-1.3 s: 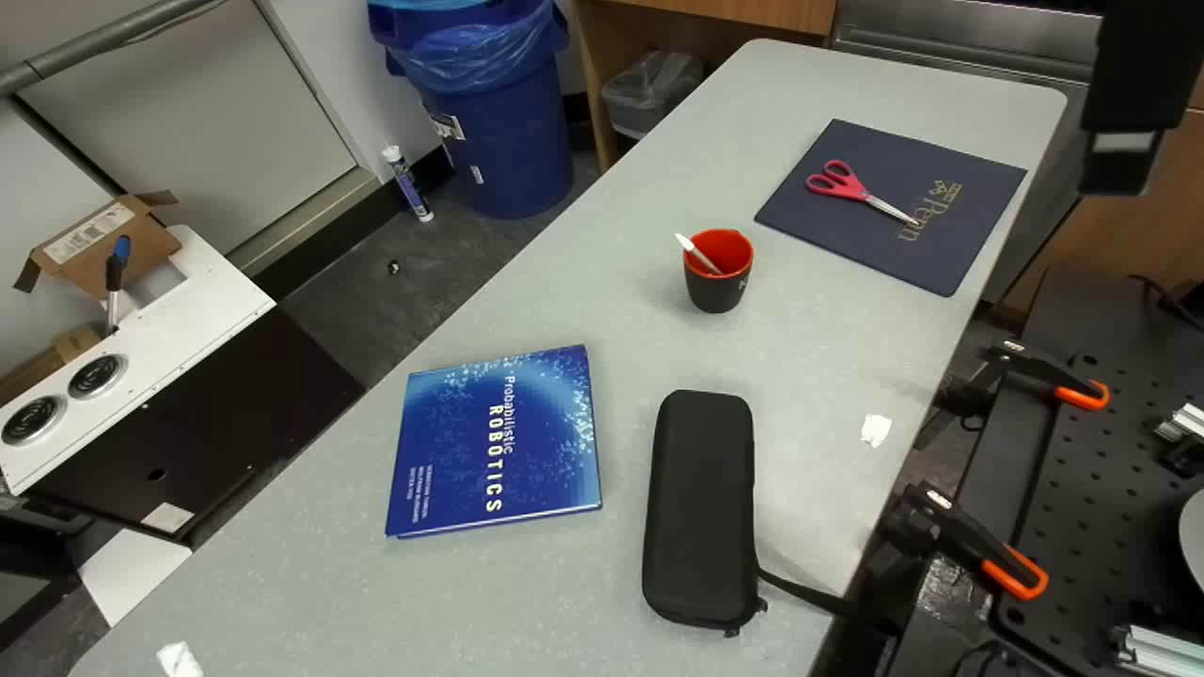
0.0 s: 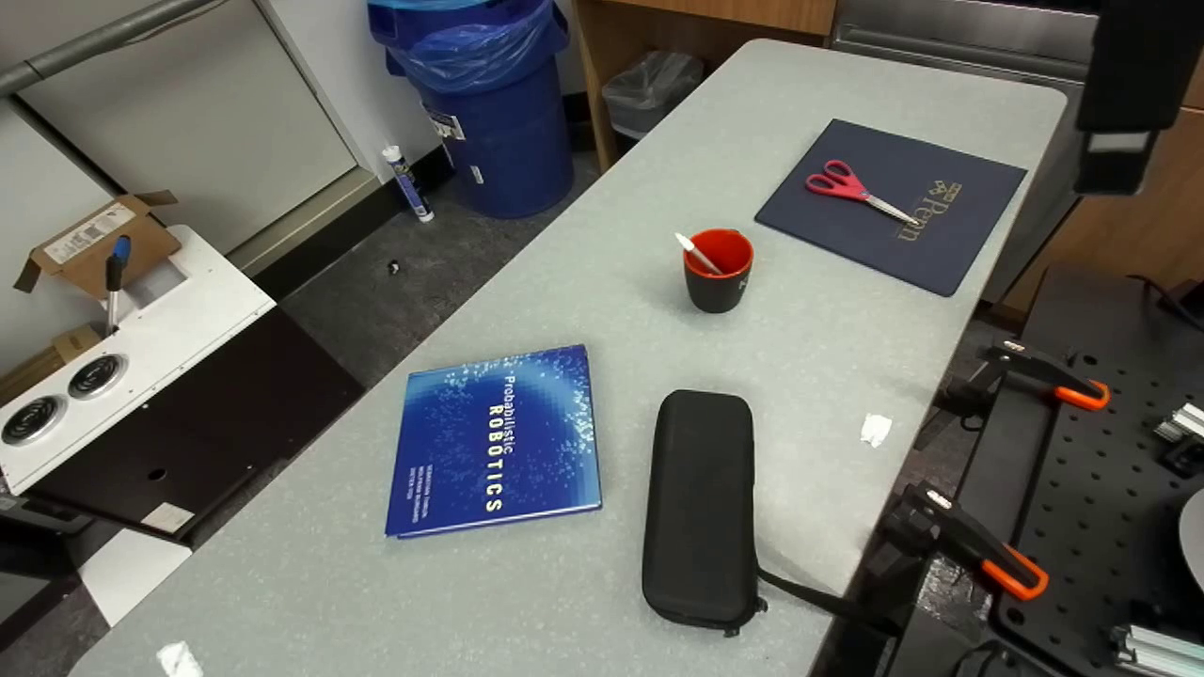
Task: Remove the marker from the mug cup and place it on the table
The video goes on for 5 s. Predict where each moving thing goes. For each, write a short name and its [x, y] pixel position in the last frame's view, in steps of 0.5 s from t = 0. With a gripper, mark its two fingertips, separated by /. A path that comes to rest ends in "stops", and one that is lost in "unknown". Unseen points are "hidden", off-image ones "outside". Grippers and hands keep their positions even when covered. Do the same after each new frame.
gripper: [1147, 76]/[1112, 171] [1019, 57]/[954, 131] [998, 64]/[932, 131] [884, 94]/[814, 146] [771, 154]/[708, 193] [771, 157]/[709, 195] [737, 189]/[680, 226] [705, 204]/[652, 241] [705, 221]/[654, 260] [694, 240]/[673, 257] [688, 242]/[681, 247]

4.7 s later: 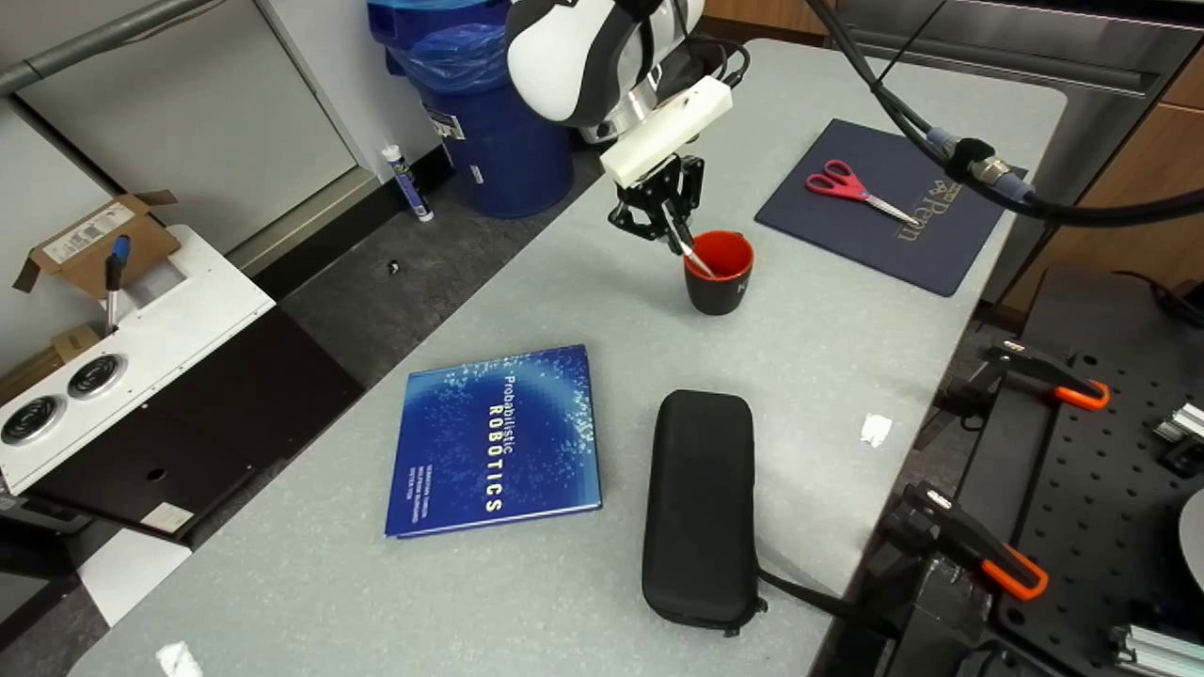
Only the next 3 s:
white marker: [704, 267] [694, 258] [685, 248] [677, 255] [673, 297] [665, 300] [662, 305]
gripper: [687, 244]/[679, 250] [688, 236]/[681, 241] [683, 156]/[674, 162] [659, 229]/[651, 235] [654, 270]/[648, 276] [654, 261]/[632, 283] [650, 242]/[606, 286]

